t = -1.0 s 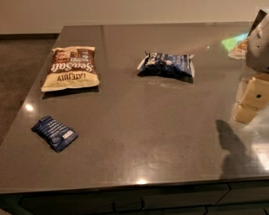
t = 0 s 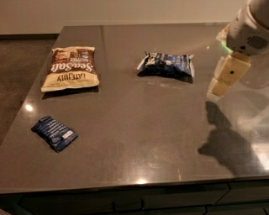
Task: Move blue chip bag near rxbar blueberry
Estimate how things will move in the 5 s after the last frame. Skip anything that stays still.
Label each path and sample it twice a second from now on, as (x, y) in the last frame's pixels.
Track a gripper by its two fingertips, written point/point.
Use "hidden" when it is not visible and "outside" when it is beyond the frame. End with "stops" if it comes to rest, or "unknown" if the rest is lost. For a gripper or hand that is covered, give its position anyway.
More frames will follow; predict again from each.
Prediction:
blue chip bag: (166, 65) (166, 65) (166, 65) (166, 65) (166, 65) (166, 65) (166, 65) (165, 64) (164, 62) (154, 69) (143, 80)
robot gripper with tan fingers: (211, 100)/(211, 88) (202, 89)/(202, 77) (194, 84)/(195, 72) (187, 79)/(187, 67) (181, 78)/(183, 65) (178, 80)/(181, 66) (176, 78)/(179, 67) (175, 75)/(177, 66) (175, 71)/(177, 66) (168, 72)/(169, 67) (158, 80)/(158, 74)

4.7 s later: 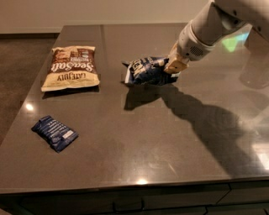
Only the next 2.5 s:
blue chip bag: (151, 71) (139, 85) (127, 98) (116, 107) (105, 115) (98, 121)
robot gripper with tan fingers: (165, 73)/(166, 68) (154, 83)/(154, 77) (144, 94)/(143, 87) (134, 101)/(133, 94) (124, 108)/(123, 101) (117, 113)/(116, 105)

